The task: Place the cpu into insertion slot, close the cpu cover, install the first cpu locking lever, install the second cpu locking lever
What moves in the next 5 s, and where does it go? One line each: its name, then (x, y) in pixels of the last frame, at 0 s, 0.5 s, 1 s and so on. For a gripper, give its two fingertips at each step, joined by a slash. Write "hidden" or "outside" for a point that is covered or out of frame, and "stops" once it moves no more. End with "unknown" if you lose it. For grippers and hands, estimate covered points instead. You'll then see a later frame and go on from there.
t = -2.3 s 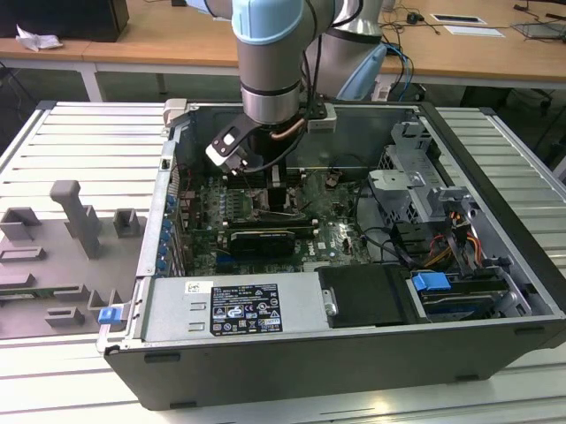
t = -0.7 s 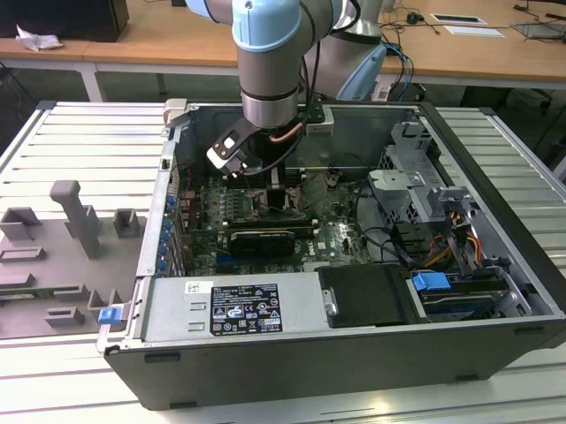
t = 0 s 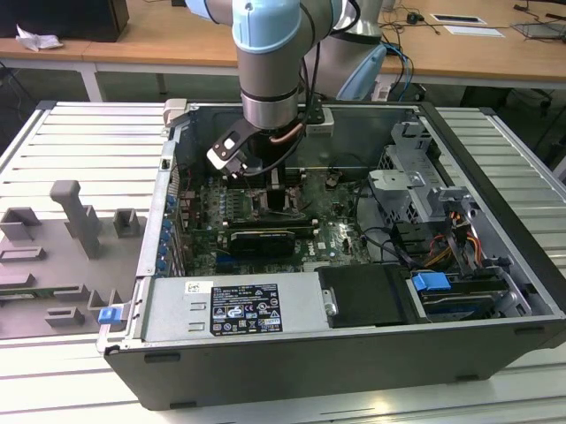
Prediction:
gripper: (276, 215)/(275, 196) (276, 214)/(275, 197) (276, 215)/(275, 194) (277, 213)/(275, 192) (277, 211)/(275, 190) (276, 205)/(275, 195) (276, 199)/(276, 199) (276, 196)/(276, 196) (280, 195)/(280, 195) stops

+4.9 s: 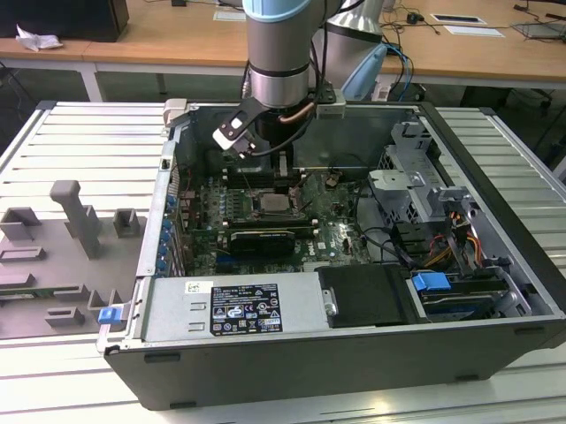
gripper: (282, 194)/(282, 194) (282, 192)/(282, 191) (283, 186)/(283, 186) (283, 185)/(283, 185) (288, 184)/(288, 184) (288, 179)/(288, 179) (289, 178)/(289, 178) (293, 178)/(293, 178) (295, 176)/(295, 176) (300, 172)/(300, 171) (303, 172)/(303, 171)

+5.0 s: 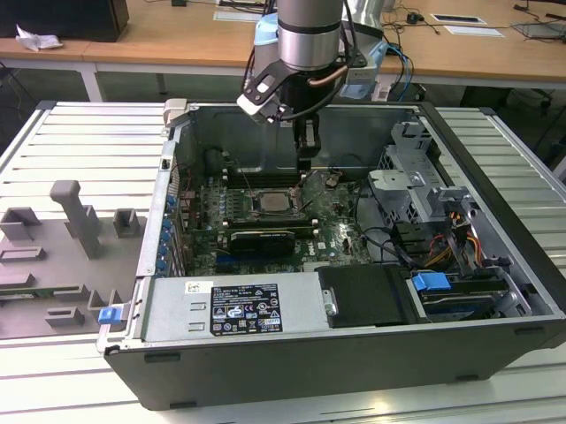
gripper: (303, 172)/(303, 171) (303, 171)/(303, 171) (304, 170)/(304, 170) (309, 170)/(309, 170) (312, 171)/(312, 170) (318, 175)/(318, 175) (328, 175)/(328, 175) (331, 180)/(331, 180) (328, 183)/(327, 183) stops

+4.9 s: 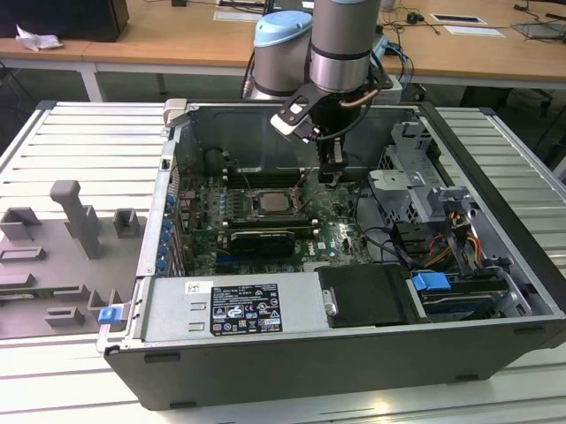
metal CPU socket cover: (306, 188) (304, 188) (300, 189) (294, 192) (287, 195) (281, 199) (275, 202) stops
gripper: (326, 183)/(326, 183) (322, 184)/(322, 183) (319, 184)/(319, 183) (314, 184)/(314, 183) (303, 184)/(303, 184) (297, 189)/(297, 188) (287, 192)/(287, 192) (277, 193)/(277, 193) stops

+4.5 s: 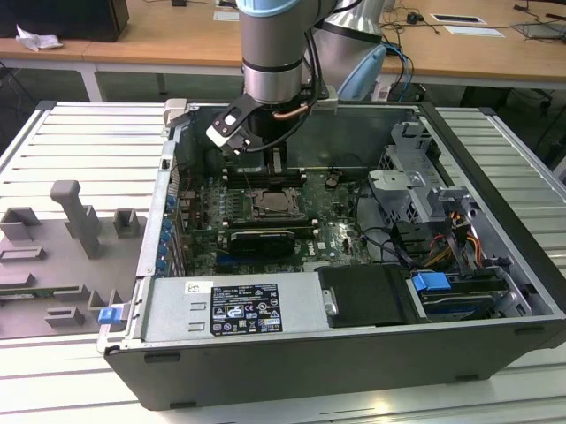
gripper: (275, 193)/(275, 192) (275, 190)/(275, 190) (276, 186)/(276, 186) (275, 181)/(275, 180) stops

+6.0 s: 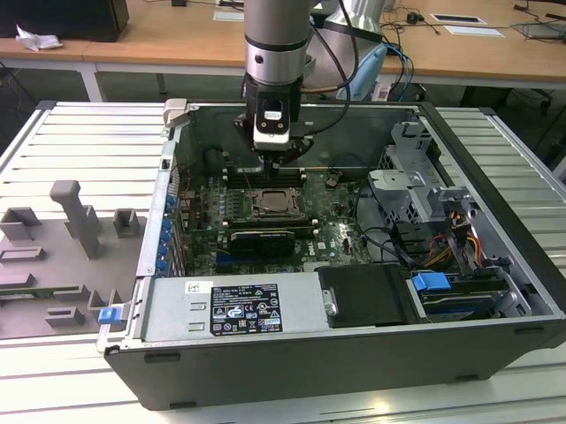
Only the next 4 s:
gripper: (271, 179)/(271, 179) (270, 179)/(270, 179) (270, 179)/(269, 179) (269, 179)/(268, 179) (269, 179)/(269, 179) (264, 179)/(264, 179) (258, 179)/(258, 179) (255, 179)/(255, 179) (252, 180)/(252, 180)

